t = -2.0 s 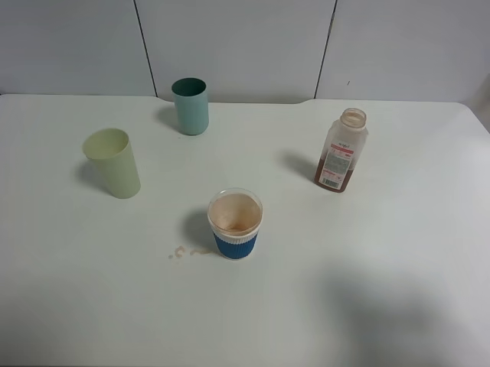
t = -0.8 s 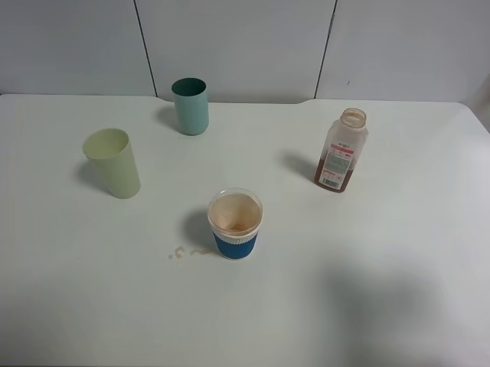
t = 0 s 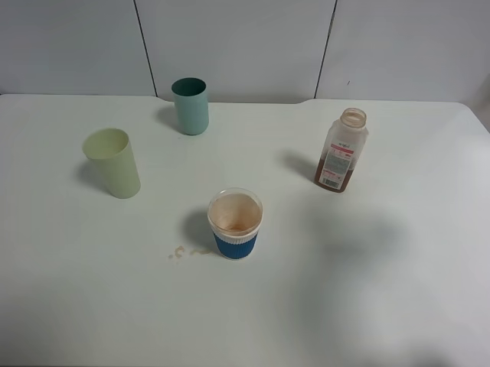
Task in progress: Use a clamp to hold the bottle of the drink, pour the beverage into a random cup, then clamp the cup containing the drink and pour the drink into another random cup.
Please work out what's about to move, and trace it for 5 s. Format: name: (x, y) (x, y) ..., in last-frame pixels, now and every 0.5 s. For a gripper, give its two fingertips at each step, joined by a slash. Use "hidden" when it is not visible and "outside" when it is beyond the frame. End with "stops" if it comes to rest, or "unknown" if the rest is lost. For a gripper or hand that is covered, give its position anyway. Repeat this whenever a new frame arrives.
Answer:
black robot gripper: outside outside outside (453, 171)/(487, 147) outside outside (438, 151)/(481, 143) (394, 160)/(433, 133) (361, 167)/(396, 132) (349, 171)/(381, 136) (346, 174)/(379, 142)

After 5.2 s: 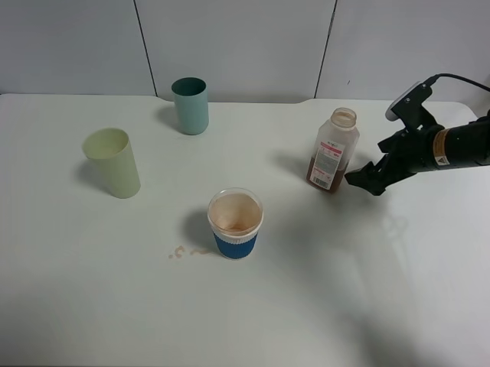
clear plastic drink bottle: (333, 151) (328, 151) (325, 150) (313, 145) (301, 140) (300, 138) (305, 126) (310, 115) (310, 106) (303, 102) (294, 107)
black robot gripper: (345, 176)/(378, 144) (327, 182)/(354, 147) (311, 181)/(344, 148) (286, 184)/(321, 150) (274, 171)/(307, 144) (282, 162)/(303, 146) (287, 151)/(308, 136) (292, 141)/(313, 126) (294, 133)/(315, 118) (289, 129)/(311, 113) (284, 134)/(305, 111)

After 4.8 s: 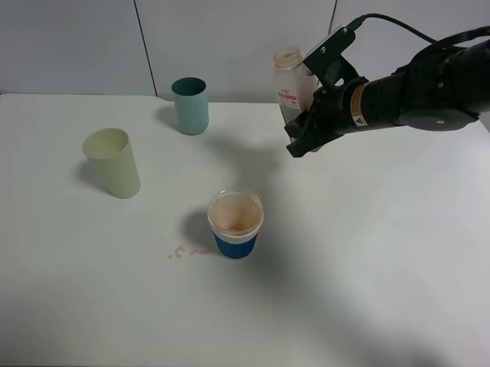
clear plastic drink bottle: (298, 101) (290, 114) (289, 118) (294, 119) (301, 134) (298, 143) (289, 152) (294, 152) (282, 152) (275, 152) (266, 157)
black robot gripper: (286, 128)/(308, 110) (282, 141)/(303, 112) (288, 145)/(305, 107) (299, 146)/(312, 105) (311, 157)/(315, 114) (311, 165)/(310, 121) (306, 174)/(298, 128) (313, 173)/(302, 128) (300, 172)/(289, 127) (295, 173)/(282, 128) (288, 178)/(271, 132)

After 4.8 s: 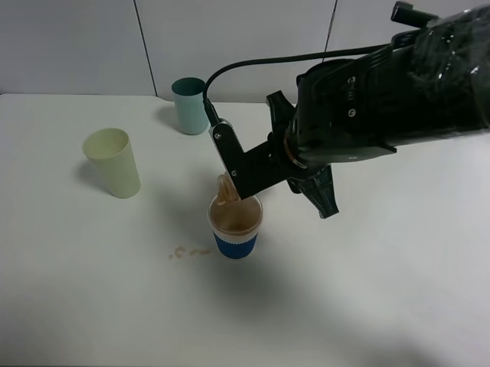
clear plastic drink bottle: (268, 158) (264, 154) (267, 153) (271, 152) (274, 149) (274, 148) (275, 148) (275, 149) (273, 146) (271, 143) (264, 140)
black robot gripper: (290, 179)/(273, 134) (286, 176)/(268, 130) (291, 174)/(272, 129) (296, 173)/(276, 128) (299, 170)/(278, 125) (301, 168)/(277, 125) (303, 167)/(276, 124) (304, 165)/(274, 125) (302, 161)/(271, 123) (300, 155)/(268, 119) (294, 147)/(260, 116)

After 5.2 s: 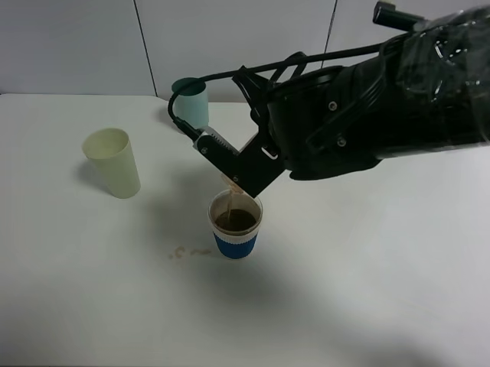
clear plastic drink bottle: (259, 138) (251, 134) (243, 129) (236, 122) (231, 123) (234, 131) (249, 138) (271, 108) (285, 93) (305, 95) (318, 103)
black robot gripper: (289, 144)/(254, 115) (280, 137)/(245, 111) (273, 129)/(236, 106) (266, 122)/(227, 101) (261, 122)/(222, 101) (263, 132)/(227, 108) (270, 152)/(252, 114) (275, 136)/(283, 91) (282, 118)/(303, 89) (295, 122)/(319, 99) (302, 131)/(327, 112)

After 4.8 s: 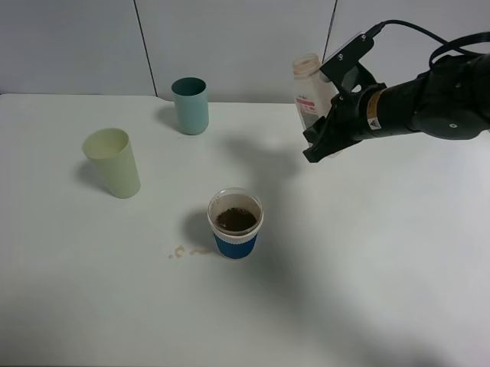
clear plastic drink bottle: (318, 106) (318, 101) (314, 111) (324, 111) (342, 105) (352, 103) (350, 113) (350, 116) (350, 117) (348, 117) (346, 117)
black robot gripper: (304, 134)/(328, 113) (301, 128)/(324, 111) (297, 135)/(321, 120) (305, 132)/(330, 121) (321, 122)/(347, 117) (330, 119)/(357, 117) (328, 128)/(354, 124) (327, 132)/(354, 127) (327, 133)/(354, 127) (323, 132)/(356, 125) (315, 133)/(360, 122)

